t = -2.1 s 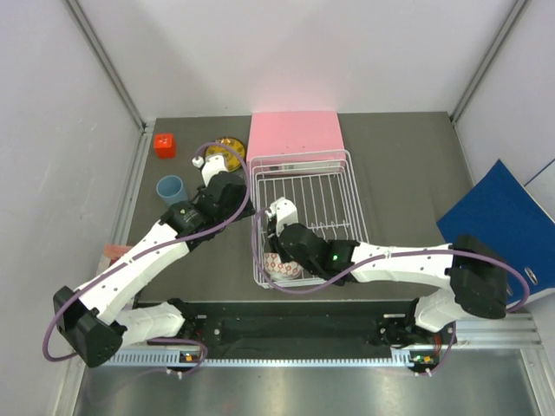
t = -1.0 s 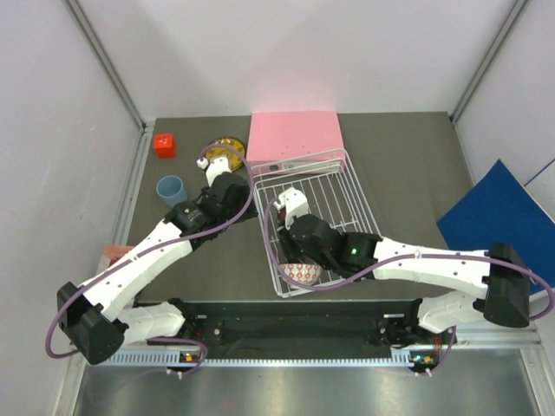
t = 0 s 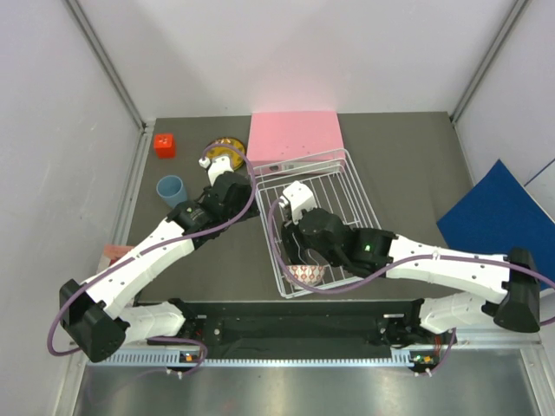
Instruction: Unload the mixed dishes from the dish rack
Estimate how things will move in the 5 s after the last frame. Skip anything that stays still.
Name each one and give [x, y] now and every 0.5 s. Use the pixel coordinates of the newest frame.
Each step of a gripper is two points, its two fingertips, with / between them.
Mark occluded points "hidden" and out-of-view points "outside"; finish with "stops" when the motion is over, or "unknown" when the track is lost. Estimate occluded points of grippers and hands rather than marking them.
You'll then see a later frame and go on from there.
red floral plate: hidden [308, 219] [314, 238] [305, 237] [294, 236] [296, 237] [289, 234] [244, 202] [235, 203] [232, 205] [241, 208]
robot's left gripper: [234, 209]/[254, 204] [230, 200]/[252, 194] [247, 189]/[268, 189] [263, 208]/[280, 211] [273, 219]/[285, 225] [283, 219]/[283, 219] [276, 216]/[276, 216] [220, 190]/[221, 190] [215, 196]/[215, 196] [212, 207]/[212, 207] [224, 208]/[225, 208]
robot's right gripper: [296, 220]/[297, 219] [301, 234]/[301, 233] [314, 264]/[314, 263] [305, 263]/[305, 262] [292, 264]/[292, 263] [291, 264]/[291, 263] [292, 267]/[298, 246] [320, 225]/[361, 207] [327, 217]/[371, 204] [322, 220]/[364, 208] [319, 224]/[359, 211]

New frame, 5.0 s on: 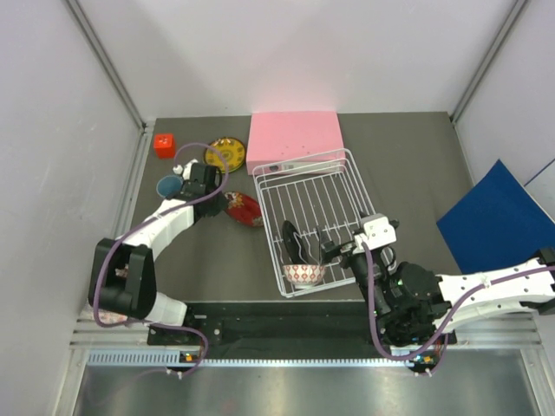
white wire dish rack: [319, 218] [320, 218] [320, 218] [320, 218] [320, 218] [320, 218] [320, 218] [320, 218] [320, 218] [321, 220] [330, 221]
red floral plate: [242, 208] [241, 208] [234, 216] [231, 220] stops
red and blue patterned bowl: [304, 275] [304, 274] [304, 274] [304, 274] [304, 274] hidden [304, 274] [304, 274] [305, 274] [307, 277] [322, 283]
robot's left gripper: [225, 206]/[225, 206] [221, 203]/[221, 203] [210, 217]/[217, 212] [199, 238]/[218, 227] [199, 210]/[221, 196] [209, 206]/[232, 194] [209, 208]/[232, 197] [210, 210]/[233, 200] [211, 215]/[233, 205] stops
robot's right gripper: [319, 225]/[359, 211] [321, 226]/[361, 213] [321, 228]/[360, 215] [321, 229]/[360, 216] [307, 233]/[345, 217] [270, 246]/[294, 223] [270, 237]/[289, 219] [271, 243]/[284, 232] [277, 247]/[286, 239] [282, 241]/[282, 240] [290, 242]/[291, 241]

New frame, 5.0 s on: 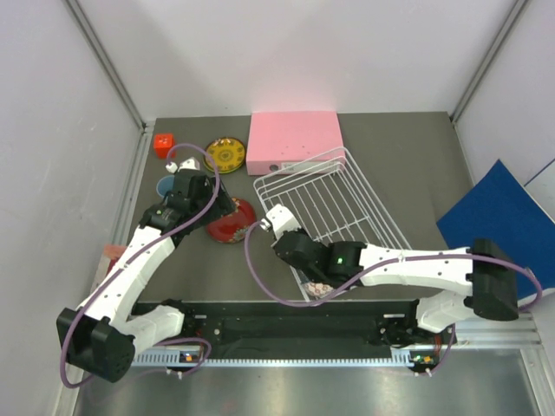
black plate: hidden [305, 208] [300, 242] [295, 251] [283, 252] [282, 254] [284, 253] [273, 228] [253, 208] [235, 210] [235, 215]
red and blue patterned bowl: [323, 283] [336, 284] stops
robot's left gripper: [212, 215]/[234, 205] [213, 215]/[236, 205] [222, 197]/[245, 190] [240, 212]/[259, 210] [253, 230]/[268, 234] [266, 235]/[274, 239] [272, 237]/[272, 237] [261, 217]/[261, 217] [220, 196]/[220, 196] [216, 214]/[216, 214] [217, 215]/[217, 214]
robot's right gripper: [290, 240]/[290, 239] [295, 220]/[295, 219] [296, 265]/[296, 264] [293, 273]/[293, 273] [279, 275]/[279, 274] [279, 276]/[279, 275] [280, 276]/[280, 275] [283, 272]/[293, 246] [341, 204]/[383, 191] [328, 222]/[367, 209] [324, 229]/[361, 214]

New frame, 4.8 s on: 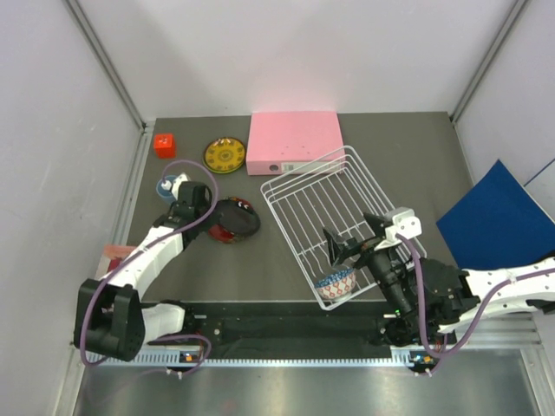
robot's left gripper: [217, 217]/[217, 216] [215, 212]/[215, 212] [217, 214]/[218, 213] [209, 236]/[218, 228] [198, 241]/[213, 229] [194, 212]/[211, 198] [256, 223]/[274, 220] [310, 256]/[323, 268] [328, 265]/[336, 280] [333, 280]/[337, 294] [337, 292]/[337, 293]
robot's right gripper: [325, 226]/[363, 212] [322, 231]/[358, 216] [318, 234]/[355, 218] [314, 237]/[351, 221] [312, 239]/[348, 222] [309, 241]/[346, 225] [322, 223]/[357, 216] [339, 198]/[374, 198] [346, 193]/[381, 193] [348, 195]/[383, 195] [346, 198]/[380, 197]

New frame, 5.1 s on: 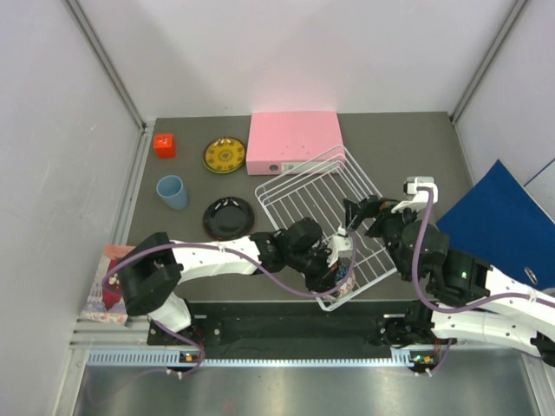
white wire dish rack: [337, 225] [329, 224] [322, 222] [317, 221] [310, 221] stops
red and blue patterned bowl: [337, 283] [334, 276] [325, 271] [317, 267] [324, 238] [322, 186] [300, 194] [311, 197] [315, 207] stops
robot's left gripper: [337, 293]/[338, 293] [332, 291]/[332, 291] [325, 282]/[326, 282] [320, 274]/[320, 274] [327, 244]/[327, 244] [324, 206]/[324, 207] [304, 222]/[304, 222] [311, 224]/[311, 225] [314, 234]/[314, 235] [312, 237]/[312, 237] [311, 219]/[311, 238]
robot's right gripper: [346, 198]/[381, 197] [349, 196]/[383, 196] [353, 194]/[387, 195] [353, 195]/[387, 196] [353, 198]/[387, 199] [352, 197]/[386, 199] [344, 172]/[380, 177] [319, 183]/[350, 180] [316, 198]/[339, 194] [324, 200]/[332, 198] [329, 202]/[330, 202]

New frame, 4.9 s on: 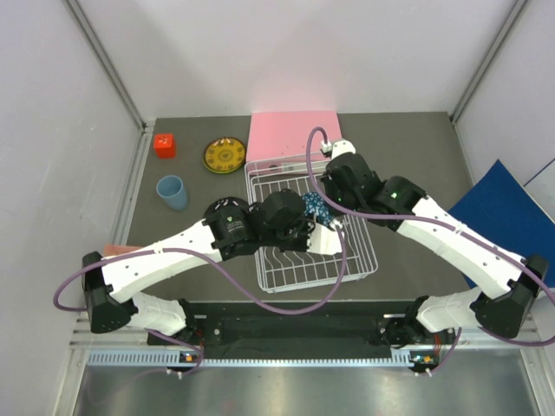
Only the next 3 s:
red and blue patterned bowl: [316, 210] [338, 181] [365, 143] [367, 155] [369, 169] stops
robot's left gripper: [310, 229]/[310, 238] [293, 176]/[309, 209] [234, 169]/[267, 173] [215, 185]/[247, 181] [222, 195]/[254, 192] [224, 196]/[255, 192] [227, 198]/[258, 195]
robot's right gripper: [328, 202]/[329, 202] [357, 178]/[358, 178] [383, 148]/[384, 149] [391, 163]/[392, 163] [382, 169]/[388, 173] [374, 169]/[392, 180] [384, 126]/[405, 143]

